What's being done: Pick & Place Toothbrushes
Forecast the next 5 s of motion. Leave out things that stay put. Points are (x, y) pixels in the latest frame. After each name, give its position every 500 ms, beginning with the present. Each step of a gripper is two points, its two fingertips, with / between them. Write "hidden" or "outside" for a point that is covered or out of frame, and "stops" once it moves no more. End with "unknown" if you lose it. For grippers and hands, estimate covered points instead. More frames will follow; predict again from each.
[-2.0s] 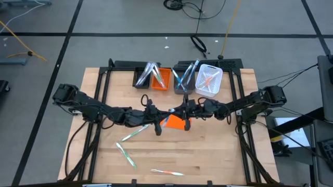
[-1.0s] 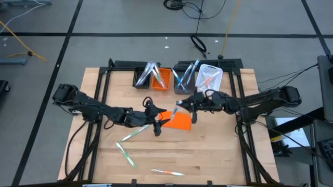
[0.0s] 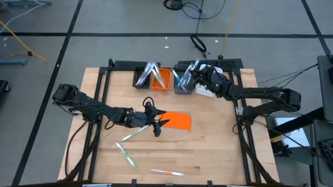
robot's left gripper: (167, 112)/(170, 120) (167, 112)/(170, 120) (166, 112)/(170, 120) (166, 112)/(170, 120) (166, 112)/(170, 120) (164, 113)/(167, 121) (150, 122)/(153, 129) (140, 123)/(144, 130) (139, 126)/(142, 133) (140, 130)/(141, 132) (141, 131)/(141, 131)
robot's right gripper: (189, 70)/(190, 69) (192, 70)/(192, 69) (193, 72)/(194, 71) (193, 72)/(194, 72) (191, 74)/(195, 71) (189, 78)/(194, 75) (181, 93)/(185, 88) (177, 111)/(178, 104) (178, 120)/(178, 113) stops

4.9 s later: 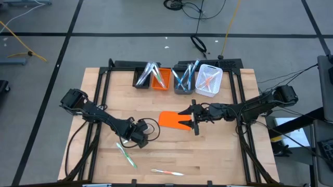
green toothbrush: (137, 136) (151, 132) (161, 127) (166, 122) (171, 116) (170, 116) (173, 114) (180, 108) stops
robot's left gripper: (141, 131)/(141, 131) (152, 131)/(152, 131) (170, 126)/(170, 126) (175, 117)/(175, 117) (175, 114)/(176, 114) (175, 112)/(175, 113) (173, 113)/(173, 113) (168, 113)/(169, 116) (167, 108)/(170, 116) (173, 104)/(177, 112) (178, 103)/(181, 111)
robot's right gripper: (178, 121)/(178, 114) (178, 121)/(178, 114) (178, 123)/(178, 116) (177, 121)/(177, 114) (169, 123)/(169, 116) (167, 121)/(167, 120) (170, 119)/(170, 118) (177, 113)/(177, 112) stops

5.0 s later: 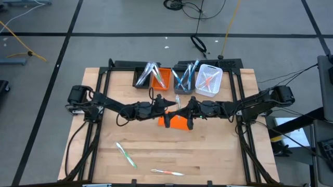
green toothbrush: (178, 106) (178, 106) (178, 101) (178, 87) (169, 79) (159, 72) (158, 73) (157, 74) stops
robot's left gripper: (178, 103)/(181, 111) (180, 106)/(180, 107) (179, 105)/(179, 105) (176, 94)/(176, 94) (169, 78)/(169, 78) (161, 69)/(161, 69) (159, 71)/(159, 71) (159, 73)/(159, 73) (156, 74)/(159, 74) (154, 74)/(160, 76) (141, 100)/(144, 107)
robot's right gripper: (176, 113)/(177, 111) (176, 112)/(177, 111) (177, 114)/(177, 111) (179, 117)/(181, 111) (181, 120)/(182, 114) stops

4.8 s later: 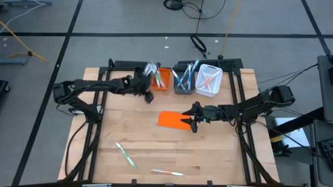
green toothbrush: (126, 155) (126, 155) (126, 155) (126, 155) (126, 153) (127, 150) (138, 150) (151, 135) (160, 124) (163, 119) (163, 119)
robot's left gripper: (150, 86)/(155, 91) (134, 116)/(136, 124) (125, 136)/(124, 145) (120, 142)/(118, 151) (120, 142)/(119, 151) (120, 146)/(120, 147) (131, 150)/(131, 150) (150, 137)/(150, 138) (159, 127)/(159, 127) (161, 121)/(161, 122) (162, 121)/(162, 121)
robot's right gripper: (181, 120)/(182, 114) (181, 120)/(182, 114) (181, 120)/(182, 114) (181, 120)/(182, 114) (181, 120)/(182, 114) (181, 120)/(182, 114) (181, 120)/(182, 114) (179, 123)/(179, 116) (177, 124)/(176, 116) (163, 122)/(163, 115) (161, 119)/(161, 118)

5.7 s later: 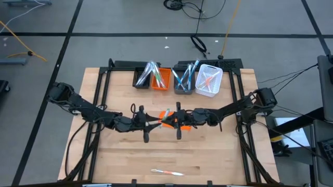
green toothbrush: (164, 118) (167, 101) (168, 85) (165, 77) (163, 76) (161, 76) (160, 75) stops
robot's left gripper: (161, 120)/(162, 124) (159, 123)/(160, 132) (157, 128)/(158, 135) (157, 127)/(158, 135) (157, 127)/(158, 134) (157, 127)/(158, 134) (157, 127)/(158, 134) (157, 127)/(158, 134) (156, 132)/(156, 139) (158, 149)/(157, 156) (156, 164)/(155, 172)
robot's right gripper: (161, 120)/(161, 120) (165, 108)/(165, 107) (167, 86)/(167, 85) (164, 76)/(164, 76) (162, 75)/(162, 74) (163, 75)/(163, 75) (163, 77)/(165, 76) (161, 78)/(165, 74) (157, 87)/(160, 82) (156, 93)/(159, 88) (158, 96)/(161, 91)

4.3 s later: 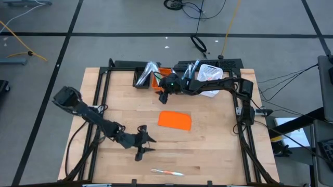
orange toothbrush: (168, 172) (167, 172) (167, 171) (166, 168) (161, 152) (154, 132) (154, 125) (156, 125) (157, 125) (158, 124) (160, 119)
robot's left gripper: (155, 141)/(155, 149) (157, 161)/(155, 168) (156, 169)/(155, 177) (153, 166)/(153, 168) (151, 156)/(151, 156) (142, 136)/(142, 136) (141, 130)/(141, 130) (142, 128)/(142, 129) (146, 130)/(146, 130) (146, 128)/(147, 130) (145, 125)/(147, 130)
robot's right gripper: (156, 92)/(158, 86) (158, 95)/(161, 90) (158, 96)/(161, 91) (158, 99)/(160, 94) (158, 100)/(161, 94) (155, 104)/(157, 98) (154, 122)/(153, 116) (156, 126)/(155, 119) (159, 125)/(159, 119) (161, 123)/(161, 122) (163, 120)/(163, 119)

